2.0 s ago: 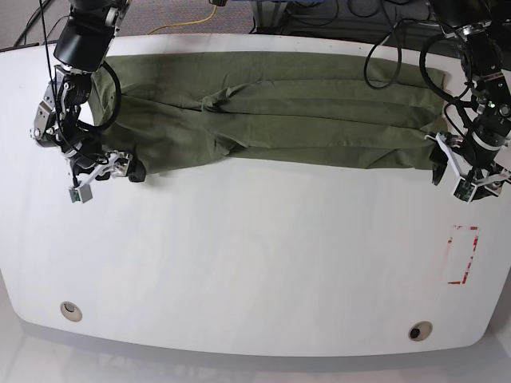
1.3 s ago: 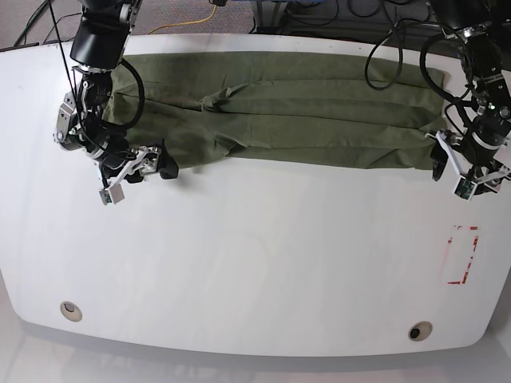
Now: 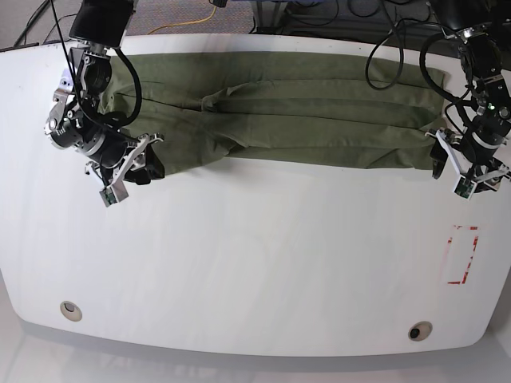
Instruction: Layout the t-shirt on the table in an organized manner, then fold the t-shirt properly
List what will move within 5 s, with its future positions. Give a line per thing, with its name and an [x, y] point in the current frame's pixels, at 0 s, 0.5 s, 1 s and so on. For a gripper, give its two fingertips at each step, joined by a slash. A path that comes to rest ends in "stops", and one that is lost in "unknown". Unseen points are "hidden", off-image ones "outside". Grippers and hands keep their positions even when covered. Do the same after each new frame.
robot's left gripper: [464, 196]/[437, 182] [461, 195]/[434, 180] [456, 195]/[429, 180] [456, 195]/[429, 180] [456, 195]/[429, 180] [455, 190]/[428, 176] [455, 189]/[428, 175] [455, 189]/[428, 175] [455, 189]/[428, 175] [454, 189]/[428, 175] [446, 184]/[420, 168]
robot's right gripper: [161, 179]/[150, 183] [168, 169]/[142, 177] [165, 173]/[141, 176] [156, 174]/[154, 174] [157, 176]/[157, 176] [167, 184]/[166, 184] [186, 151]/[186, 151] [191, 107]/[191, 107] [185, 84]/[183, 85] [200, 58]/[171, 80] [185, 95]/[155, 115]

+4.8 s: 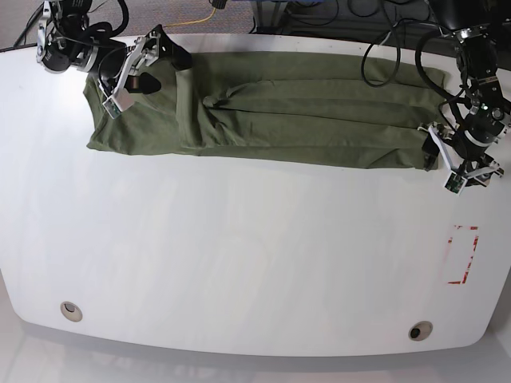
olive green t-shirt: [263, 108] [263, 108] [263, 109] [263, 116] [262, 123] [260, 129] [252, 134] [244, 139] stops
robot's left gripper: [454, 187]/[427, 172] [424, 191]/[402, 177] [394, 167]/[394, 167] [388, 138]/[388, 138] [387, 124]/[386, 124] [385, 142]/[385, 142] [374, 145]/[374, 145] [383, 175]/[383, 175] [394, 192]/[394, 192] [384, 174]/[384, 174] [386, 147]/[386, 147]
robot's right gripper: [189, 71]/[161, 92] [174, 119]/[154, 130] [171, 127]/[170, 128] [165, 112]/[165, 112] [166, 105]/[166, 105] [153, 126]/[152, 126] [140, 140]/[140, 140] [139, 140]/[139, 140] stops

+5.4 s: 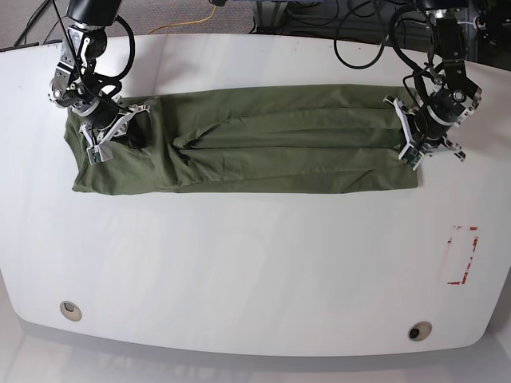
olive green t-shirt: [242, 142] [244, 143] [246, 143] [248, 144] [247, 144] [246, 143] [245, 142] [243, 142] [235, 144] [220, 145] [205, 147]
robot's left gripper: [402, 159]/[402, 159] [427, 168]/[413, 161] [446, 157]/[410, 148] [434, 150]/[399, 142] [402, 151]/[368, 138] [393, 147]/[369, 137] [382, 144]/[380, 143] [383, 145]/[381, 144] [361, 155]/[359, 154] [300, 159]/[298, 157] [270, 158]/[268, 157]
robot's right gripper: [138, 145]/[138, 145] [144, 146]/[144, 146] [149, 147]/[149, 147] [149, 147]/[149, 147] [149, 147]/[149, 147] [149, 147]/[149, 147] [149, 146]/[149, 146] [150, 146]/[149, 146] [153, 146]/[152, 146] stops

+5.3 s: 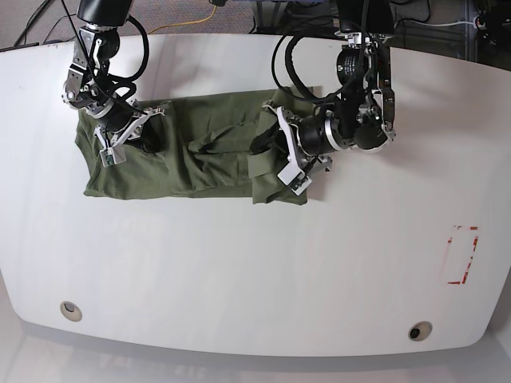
robot's left gripper: [256, 157]/[254, 156] [252, 163]/[244, 157] [228, 154]/[213, 136] [240, 179]/[221, 158] [287, 187]/[277, 177] [269, 165]/[268, 164] [255, 140]/[255, 139] [241, 128]/[241, 127] [205, 124]/[204, 124] [227, 146]/[227, 146] [263, 143]/[263, 143]

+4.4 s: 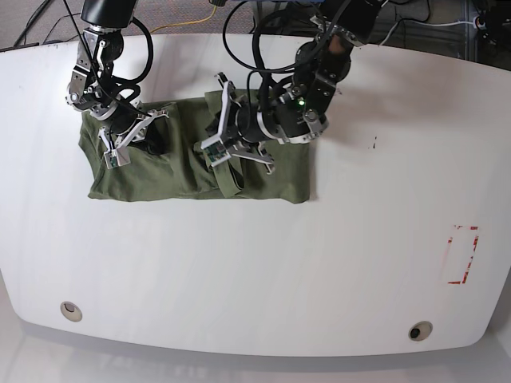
robot's left gripper: [214, 140]/[214, 139] [263, 148]/[262, 147] [260, 127]/[259, 126] [199, 113]/[199, 112] [223, 155]/[222, 155] [255, 165]/[254, 165] [234, 170]/[234, 170] [202, 175]/[202, 174] [172, 185]/[172, 185] [244, 155]/[243, 155] [258, 133]/[258, 133]

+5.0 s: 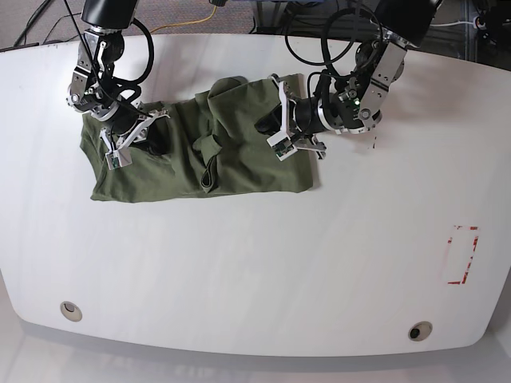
robot's left gripper: [258, 133]/[258, 133] [277, 132]/[276, 132] [298, 144]/[298, 143] [303, 150]/[303, 150] [287, 155]/[287, 155] [288, 155]/[288, 155] [292, 151]/[292, 150] stops
robot's right gripper: [161, 150]/[160, 150] [160, 150]/[160, 150] [162, 152]/[162, 152] [160, 154]/[160, 154] [151, 174]/[150, 175] [112, 190]/[89, 191] [80, 188]/[49, 178] [63, 176]/[45, 159] [81, 171]/[63, 155] [101, 176]/[82, 162] [122, 173]/[99, 162]

